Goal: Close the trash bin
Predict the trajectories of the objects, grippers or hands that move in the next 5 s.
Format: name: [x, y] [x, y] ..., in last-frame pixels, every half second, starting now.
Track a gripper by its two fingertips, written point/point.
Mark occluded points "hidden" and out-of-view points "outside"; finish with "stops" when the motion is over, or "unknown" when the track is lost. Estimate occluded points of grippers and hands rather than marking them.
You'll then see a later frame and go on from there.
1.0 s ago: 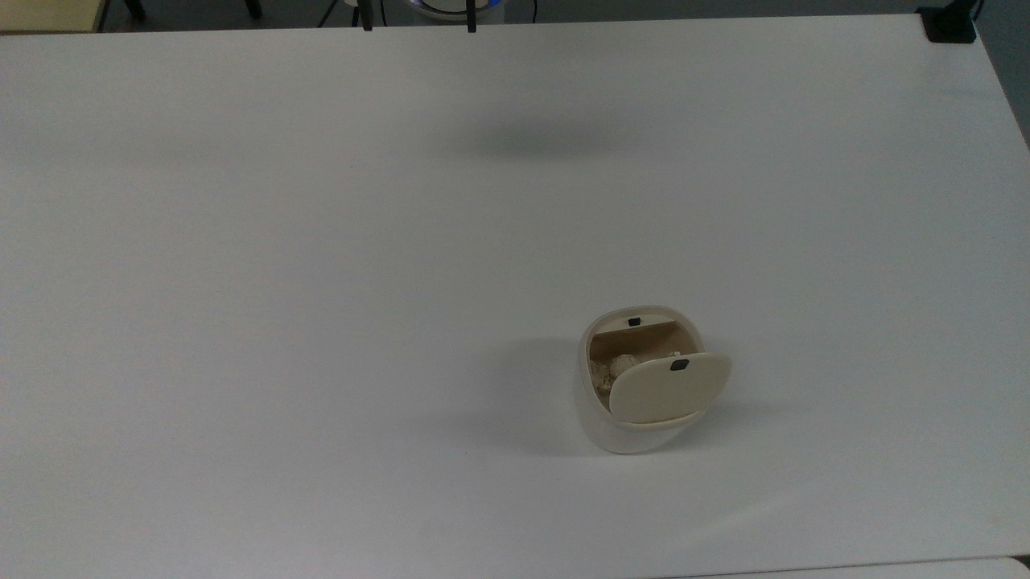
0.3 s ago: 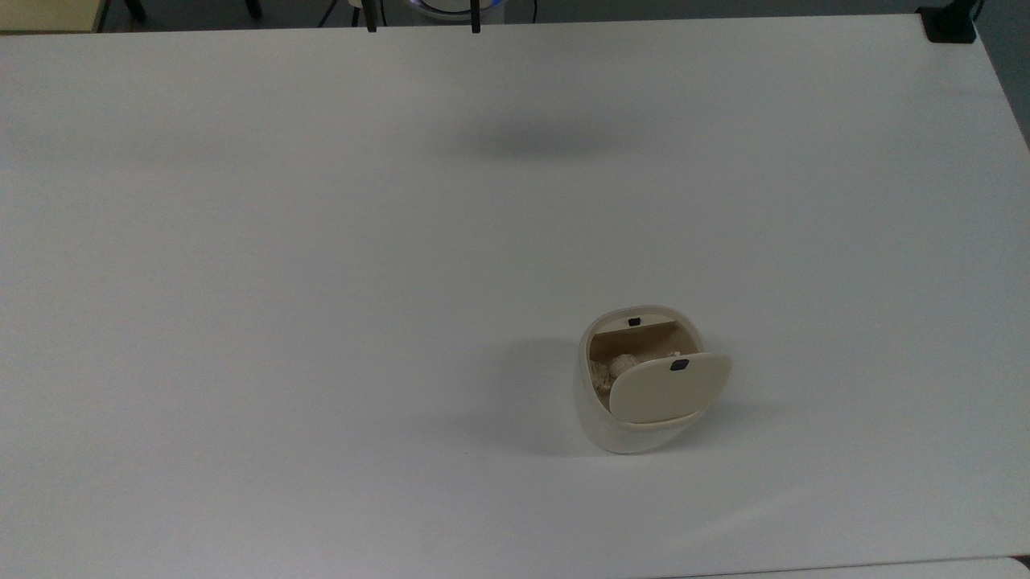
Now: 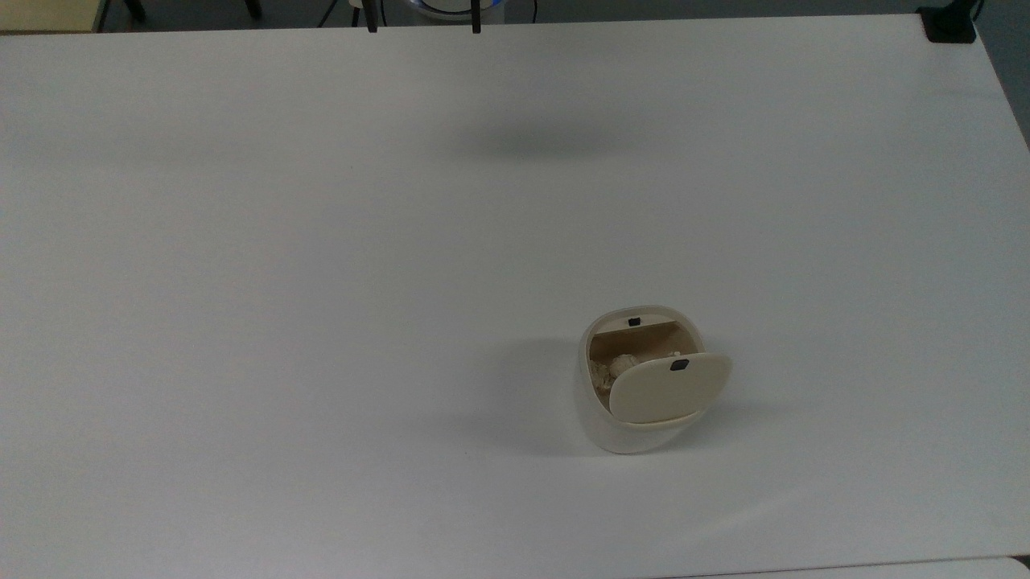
cream trash bin lid: [668, 388] [668, 388] [668, 388] [668, 388] [668, 388] [668, 388] [668, 388] [668, 388] [665, 383] [657, 368] [650, 364]
gripper: [377, 28]/[471, 29] [379, 34]/[473, 31] [432, 91]/[523, 80] [522, 187]/[578, 183] [650, 295]/[651, 295] [671, 359]/[671, 359] [672, 373]/[672, 374] [669, 381]/[669, 381] [682, 370]/[682, 370] [655, 337]/[656, 337] [640, 330]/[641, 330]

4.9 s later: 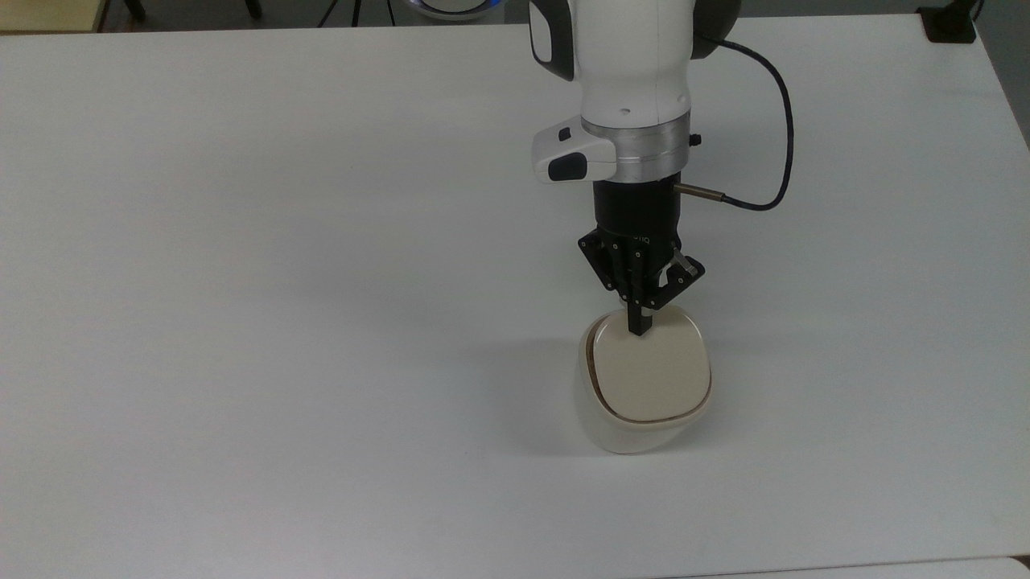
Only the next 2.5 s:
gripper: [640, 331]/[641, 331] [635, 326]/[635, 327] [633, 328]/[633, 328] [596, 259]/[596, 259] [497, 59]/[553, 80] outside

